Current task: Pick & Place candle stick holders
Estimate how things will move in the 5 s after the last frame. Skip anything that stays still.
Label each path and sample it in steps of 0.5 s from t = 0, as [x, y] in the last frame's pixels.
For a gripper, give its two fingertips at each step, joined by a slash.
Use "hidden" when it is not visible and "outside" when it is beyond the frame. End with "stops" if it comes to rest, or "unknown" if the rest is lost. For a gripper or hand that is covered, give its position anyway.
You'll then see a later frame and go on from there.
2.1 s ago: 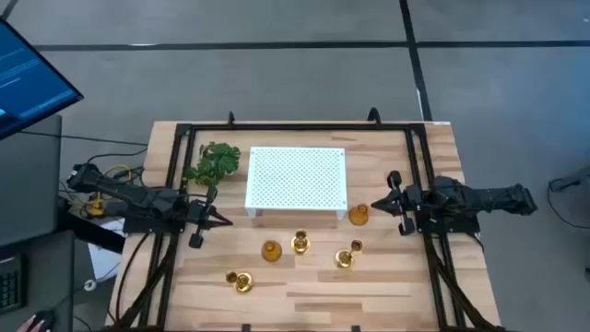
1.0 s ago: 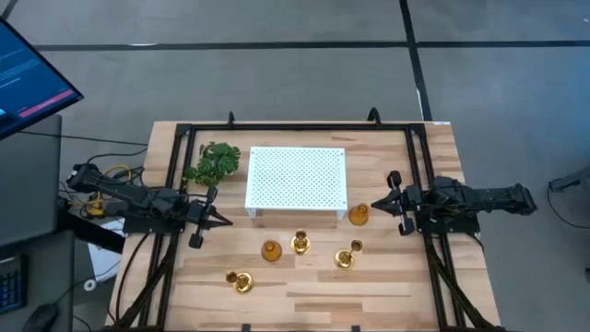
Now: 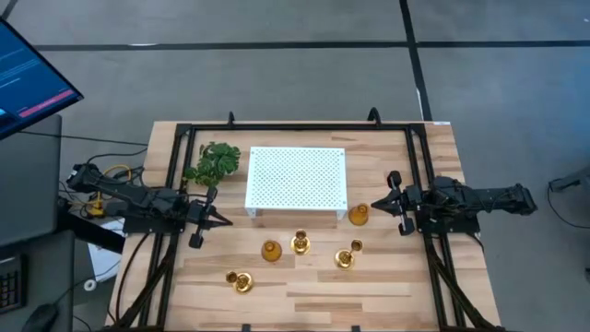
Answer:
robot's right gripper: [371, 205]/[371, 205] [371, 205]/[371, 205] [371, 205]/[371, 205] [371, 205]/[371, 205] [377, 221]/[377, 221] [368, 226]/[368, 226] [367, 240]/[367, 240] [361, 245]/[356, 236] [350, 264]/[344, 253] [345, 265]/[342, 259] [343, 259]/[342, 259]

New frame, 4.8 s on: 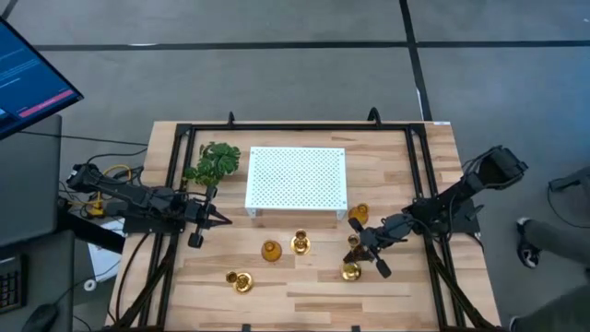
tall gold candlestick holder: [352, 260] [350, 247] [347, 219] [334, 173] [327, 147] [328, 140] stops
robot's right gripper: [344, 262]/[344, 262] [345, 248]/[345, 248] [339, 222]/[339, 222] [324, 165]/[324, 165] [318, 143]/[318, 143] [320, 135]/[320, 135] [321, 137]/[321, 136] [326, 139]/[328, 128] [357, 164]/[358, 152] [365, 211]/[362, 203] [355, 228]/[353, 222]

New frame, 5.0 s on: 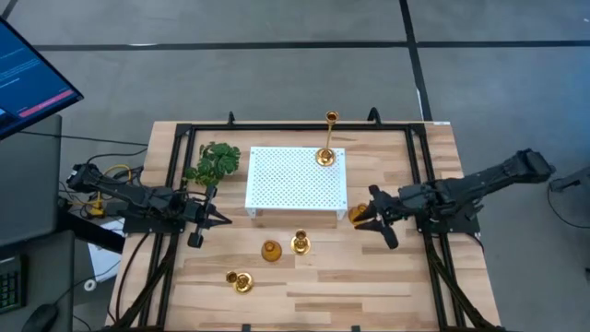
robot's left gripper: [232, 222]/[232, 223] [232, 222]/[232, 223] [232, 222]/[232, 223] [233, 223]/[233, 224] [235, 225]/[235, 225] [235, 225]/[235, 225] [235, 225]/[235, 225] [235, 225]/[235, 225] [235, 224]/[235, 224] [235, 221]/[235, 221] [256, 220]/[255, 227]
robot's right gripper: [355, 228]/[353, 222] [341, 244]/[341, 237] [325, 251]/[325, 245] [304, 251]/[305, 245] [300, 248]/[301, 242] [299, 241]/[301, 236] [296, 240]/[298, 235] [297, 239]/[297, 238] [298, 243]/[298, 243] [300, 235]/[300, 235] [292, 228]/[292, 228]

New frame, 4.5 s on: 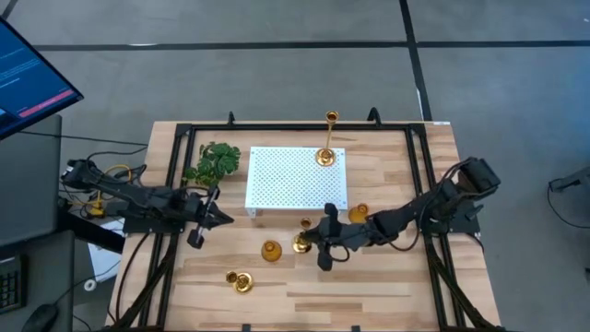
short gold candlestick holder: [303, 237] [300, 233] [296, 230] [296, 229] [300, 234] [303, 237] [301, 233] [300, 231] [300, 231] [300, 233] [302, 225]
robot's left gripper: [235, 221]/[235, 221] [256, 220]/[255, 227] [289, 227]/[288, 235] [299, 225]/[297, 233] [299, 223]/[298, 231] [299, 223]/[298, 231] [299, 223]/[298, 230] [303, 225]/[302, 233] [303, 227]/[303, 230] [303, 229]/[303, 230] [304, 222]/[304, 224]
robot's right gripper: [300, 235]/[300, 235] [292, 228]/[292, 228] [291, 227]/[291, 227] [291, 229]/[291, 229] [301, 236]/[301, 236] [299, 234]/[299, 234] [297, 229]/[297, 228] [296, 228]/[296, 228] [296, 228]/[296, 228] [296, 231]/[296, 229] [311, 241]/[311, 235]

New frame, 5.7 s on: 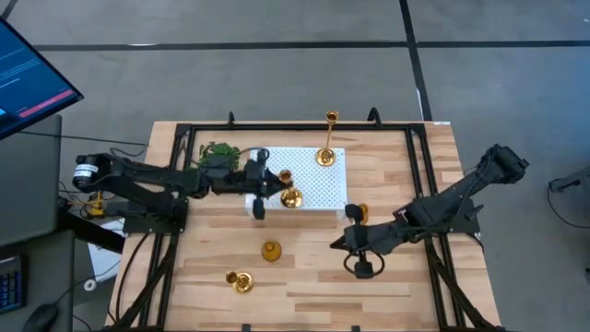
short gold candlestick holder: [289, 191] [292, 166] [296, 151] [299, 150] [298, 148] [298, 147] [298, 150] stops
robot's left gripper: [292, 182]/[292, 183] [296, 151]/[297, 152] [299, 143]/[300, 144] [303, 142]/[303, 143] [300, 137]/[302, 141] [301, 139]/[304, 146] [303, 142]/[305, 150] [299, 140]/[302, 148] [280, 155]/[280, 163] [245, 197]/[245, 197] [229, 226]/[228, 226]

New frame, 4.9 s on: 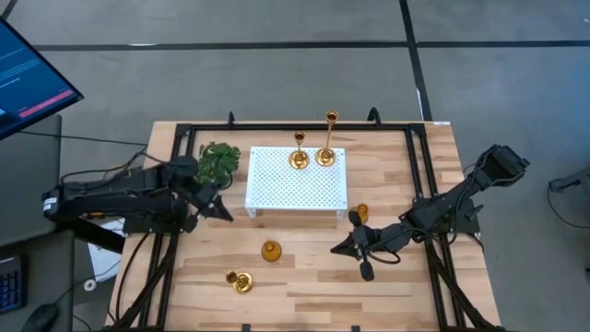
medium gold candlestick holder: [240, 281] [240, 281] [240, 281] [240, 281] [240, 281] [240, 281] [240, 281] [241, 280] [247, 272] [254, 260] [253, 257]
robot's left gripper: [231, 221]/[230, 221] [218, 250]/[218, 250] [223, 258]/[221, 260] [231, 264]/[222, 271] [241, 275]/[231, 283] [244, 287]/[234, 295] [243, 291]/[238, 294] [244, 290]/[244, 290] [254, 279]/[254, 279] [266, 258]/[266, 259] [259, 248]/[259, 248]

